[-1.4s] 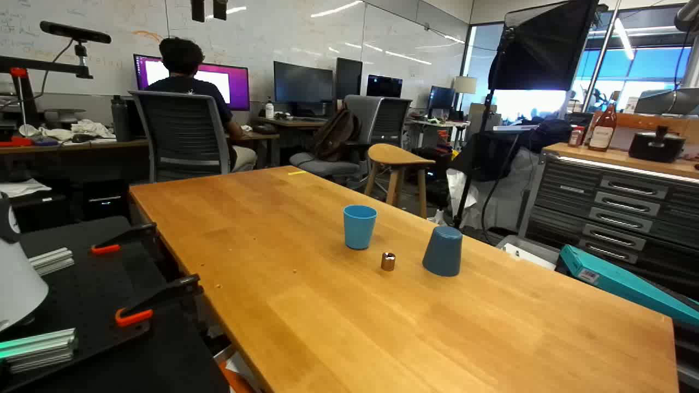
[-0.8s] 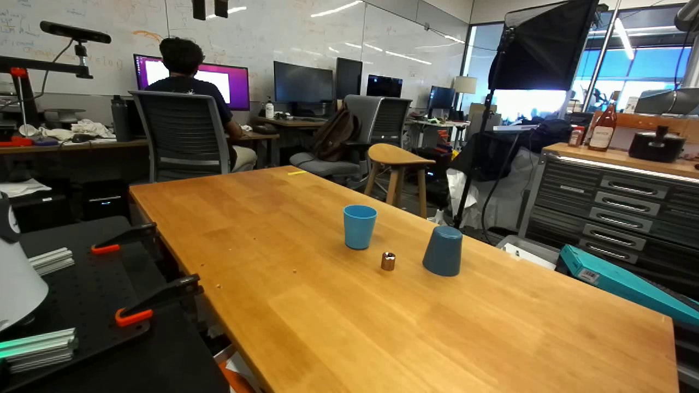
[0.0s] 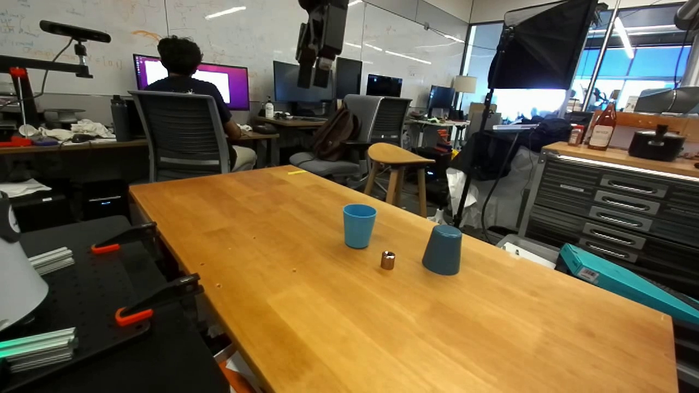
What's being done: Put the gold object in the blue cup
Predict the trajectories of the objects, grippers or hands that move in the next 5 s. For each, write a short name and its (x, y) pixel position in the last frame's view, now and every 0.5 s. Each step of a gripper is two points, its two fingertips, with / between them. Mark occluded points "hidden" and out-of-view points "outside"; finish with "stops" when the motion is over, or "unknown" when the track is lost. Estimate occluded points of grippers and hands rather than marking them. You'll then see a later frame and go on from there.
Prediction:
small gold cylinder: (388, 261) (388, 261) (388, 261) (388, 261) (388, 261) (388, 261) hidden hidden hidden hidden (384, 224)
gripper: (319, 88)/(303, 90) (337, 160)/(330, 155) (381, 206)/(380, 197) (394, 234)/(397, 222) (379, 262)/(386, 249) (380, 273)/(388, 259) (387, 276)/(392, 267) (387, 277)/(393, 267) (388, 276)/(391, 270) (383, 269)/(386, 264) (385, 231)/(388, 226)

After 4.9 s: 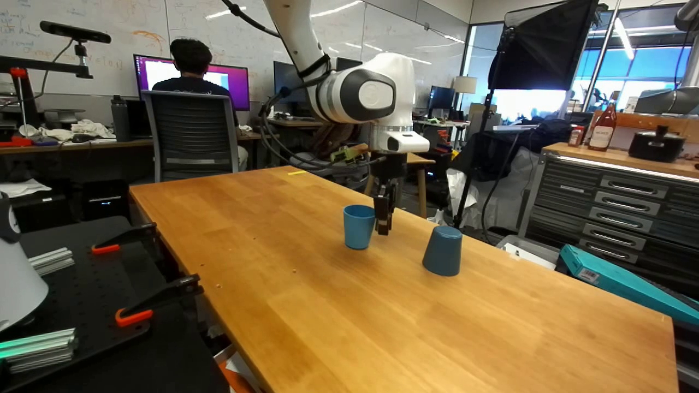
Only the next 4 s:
gripper: (383, 236)/(386, 232) (386, 206)/(388, 202) (361, 206)/(363, 203) (359, 223)/(362, 220) (361, 235)/(365, 230) (362, 231)/(363, 231) (377, 200)/(378, 199) (384, 154)/(386, 151) (370, 128)/(364, 127)

